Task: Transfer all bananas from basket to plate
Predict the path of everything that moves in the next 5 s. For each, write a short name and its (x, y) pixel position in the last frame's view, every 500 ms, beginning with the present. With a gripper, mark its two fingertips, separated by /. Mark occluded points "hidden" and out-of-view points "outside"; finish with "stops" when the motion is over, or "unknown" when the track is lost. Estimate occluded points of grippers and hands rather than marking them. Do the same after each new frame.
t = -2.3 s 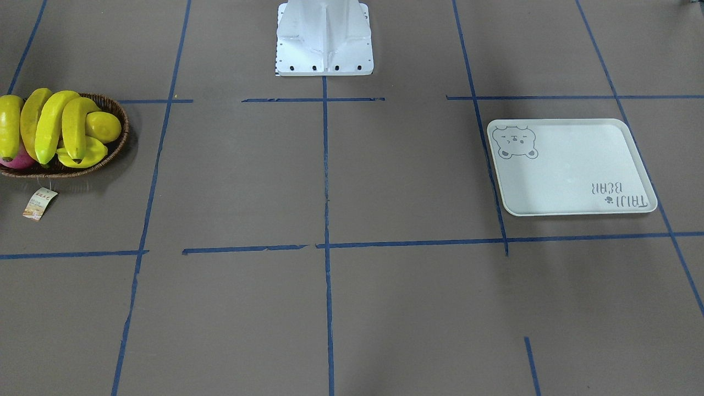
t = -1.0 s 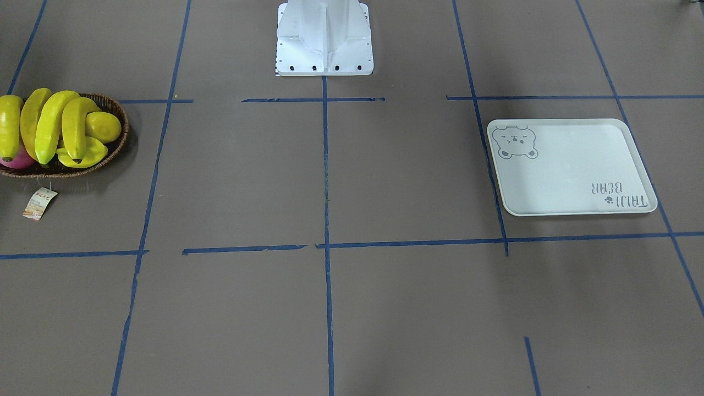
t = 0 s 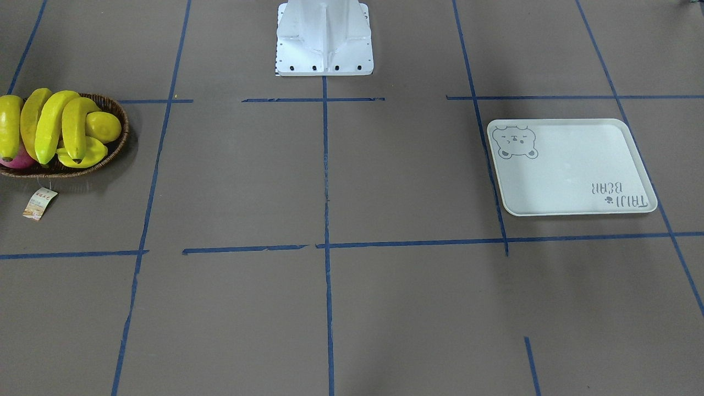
robot's left gripper: outside outside outside outside/(695, 120) outside/(693, 119) outside/(692, 118) outside/(690, 118) outside/(690, 118) outside/(690, 118) outside/(685, 114) outside/(684, 113)
robot's right gripper: outside outside outside outside outside outside outside outside outside outside (6, 112)/outside

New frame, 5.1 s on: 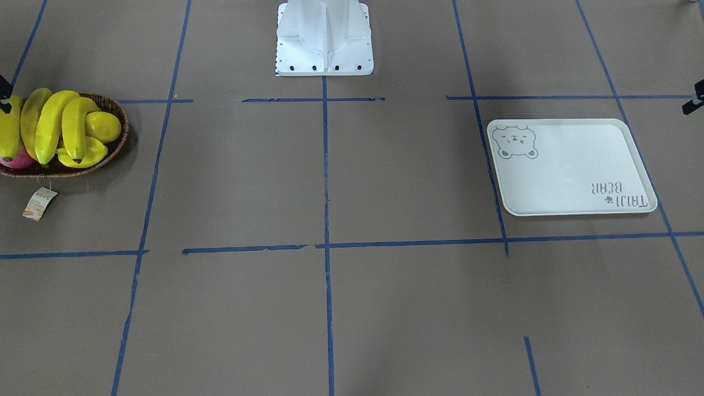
yellow banana: (9, 124) (8, 126) (6, 126) (4, 126) (2, 120) (3, 101) (11, 81) (103, 93) (192, 103) (236, 91) (279, 79)
robot's left gripper: outside/(684, 113) outside/(684, 112) outside/(684, 113) outside/(684, 113) outside/(684, 113) outside/(684, 113) outside/(683, 113) outside/(673, 119) (647, 154)/(613, 142) (538, 166)/(507, 153) (447, 151)/(418, 140)
robot's right gripper: (9, 111)/outside (21, 109)/outside (27, 109)/outside (20, 112)/outside (15, 112)/outside (8, 98)/outside (15, 80)/outside (94, 86)/(71, 92) (224, 78)/(203, 82) (294, 71)/(275, 76) (319, 59)/(302, 66)

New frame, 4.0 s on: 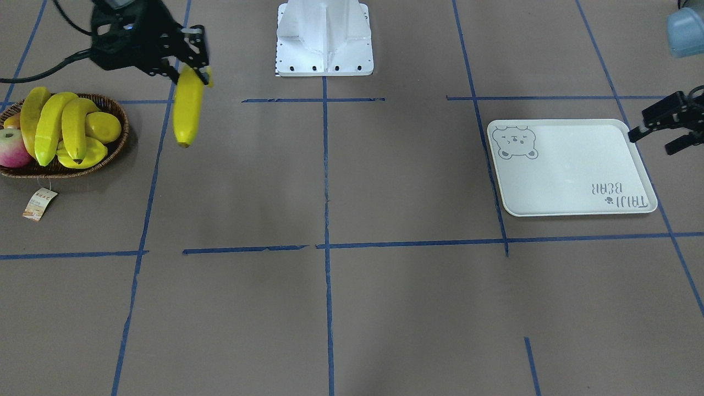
yellow banana: (189, 103) (232, 92) (275, 80) (312, 70) (314, 66) (317, 63) (316, 62) (315, 61) (316, 60) (325, 66) (354, 95)
robot's left gripper: (656, 152)/(622, 141) (544, 166)/(513, 153) (455, 154)/(425, 143) (364, 111)/(336, 98) (318, 78)/(289, 60) (312, 77)/(284, 60) (313, 79)/(287, 64) (311, 78)/(288, 63) (310, 76)/(295, 67) (311, 73)/(298, 65) (318, 85)/(306, 79)
robot's right gripper: (217, 79)/(196, 83) (290, 72)/(271, 76) (318, 60)/(301, 67) (326, 52)/(309, 60) (330, 47)/(313, 56) (332, 42)/(315, 52) (330, 40)/(312, 50) (329, 40)/(312, 50) (329, 40)/(312, 50) (334, 31)/(306, 48) (330, 11)/(293, 35)

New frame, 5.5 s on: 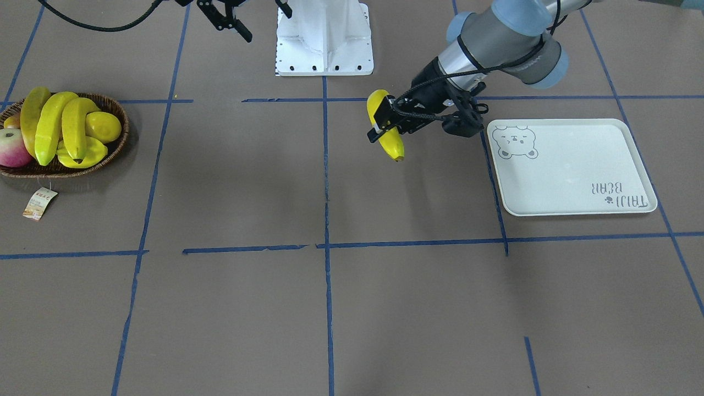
yellow banana: (384, 124) (479, 137) (572, 149) (597, 149) (601, 159) (604, 170) stops
robot's left gripper: (378, 139)/(366, 137) (481, 169)/(469, 170) (569, 164)/(556, 166) (598, 164)/(585, 167) (614, 169)/(600, 172) (624, 165)/(597, 170) (629, 149)/(600, 148) (615, 152)/(585, 149) (605, 156)/(574, 153) stops
robot's right gripper: (290, 18)/(254, 40) (250, 60)/(211, 73) (240, 77)/(202, 87) (241, 77)/(202, 87) (241, 77)/(202, 87) (230, 80)/(192, 89) (167, 86)/(124, 93) (103, 82)/(57, 89) (88, 94)/(42, 97) (89, 101)/(48, 103) (89, 106)/(56, 110)

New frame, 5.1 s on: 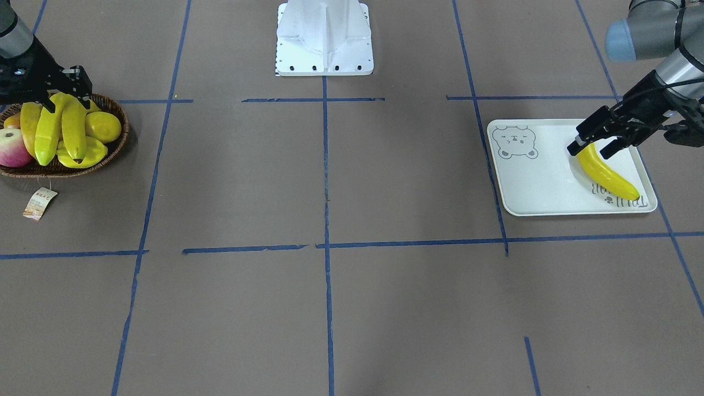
yellow banana with dark tip: (76, 124) (76, 125) (77, 126) (78, 126) (79, 125) (80, 124) (86, 119) (98, 107) (144, 98) (209, 92) (274, 85)
robot's left gripper: (600, 157)/(570, 153) (600, 157)/(570, 153) (600, 157)/(570, 154) (600, 157)/(570, 154) (600, 158)/(570, 154) (600, 157)/(570, 154) (599, 157)/(569, 154) (595, 158)/(564, 154) (527, 159)/(497, 153) (451, 141)/(421, 133) (383, 118)/(355, 107)
robot's right gripper: (88, 107)/(56, 110) (88, 110)/(58, 114) (91, 113)/(62, 116) (91, 114)/(64, 117) (91, 115)/(64, 118) (88, 116)/(69, 118) (92, 105)/(74, 108) (96, 86)/(80, 91) (169, 90)/(153, 98) (255, 81)/(239, 88) (303, 71)/(287, 79)

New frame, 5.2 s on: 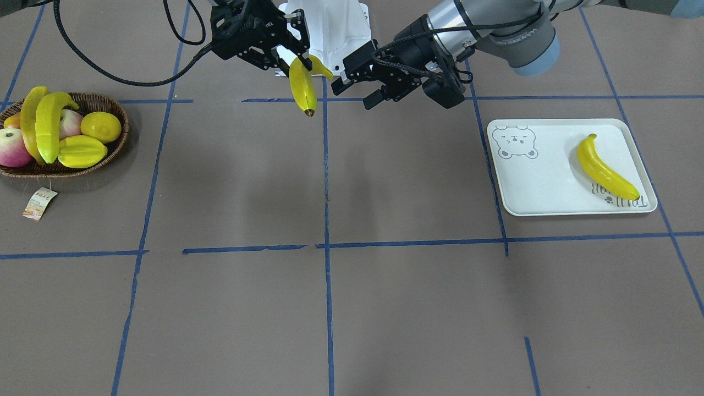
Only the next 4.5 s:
yellow banana with dark tip: (305, 82) (311, 79) (314, 76) (314, 74) (336, 80) (407, 103) (478, 126) (532, 132) (556, 140) (567, 153)
robot's left gripper: (363, 105)/(333, 91) (333, 90)/(303, 74) (322, 86)/(295, 71) (312, 82)/(301, 76) (315, 85)/(303, 79) (366, 126)/(355, 123) (471, 140)/(460, 141) (541, 141)/(530, 144) (567, 152)/(556, 156) (572, 165)/(561, 170)
robot's right gripper: (311, 68)/(295, 76) (319, 61)/(303, 70) (321, 59)/(305, 67) (322, 55)/(305, 65) (328, 37)/(291, 59) (307, 37)/(270, 58) (284, 59)/(246, 75) (278, 67)/(240, 81) stops

